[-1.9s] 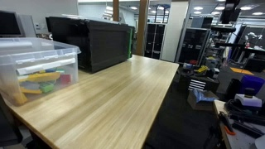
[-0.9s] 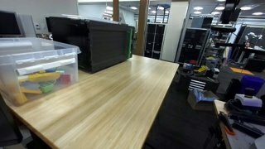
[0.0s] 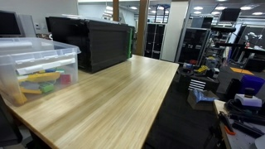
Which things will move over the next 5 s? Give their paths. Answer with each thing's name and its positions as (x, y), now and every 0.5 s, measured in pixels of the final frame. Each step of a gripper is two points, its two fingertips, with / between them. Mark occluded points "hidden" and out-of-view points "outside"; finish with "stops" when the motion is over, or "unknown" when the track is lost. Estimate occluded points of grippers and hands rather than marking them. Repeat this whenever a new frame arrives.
robot gripper: outside outside outside outside outside outside outside (207, 5)/(211, 5) (194, 36)/(200, 38) (191, 44)/(197, 46) (188, 51)/(195, 54)

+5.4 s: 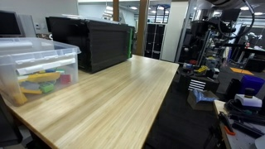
robot gripper: (185, 56)/(193, 60) (186, 59)/(194, 65) (188, 62)/(195, 69) (190, 62)/(198, 70) (191, 61)/(200, 71) (192, 60)/(201, 73) (191, 61)/(199, 74) (191, 63)/(198, 75) (191, 66)/(198, 78) (188, 70)/(195, 81) (187, 71)/(195, 83)

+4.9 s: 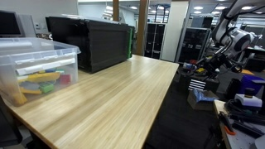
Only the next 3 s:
robot gripper: (188, 72)/(195, 83) (187, 71)/(195, 83) (187, 71)/(195, 83) (187, 71)/(195, 83) (186, 71)/(194, 83) (187, 72)/(192, 80) (188, 73)/(190, 76)

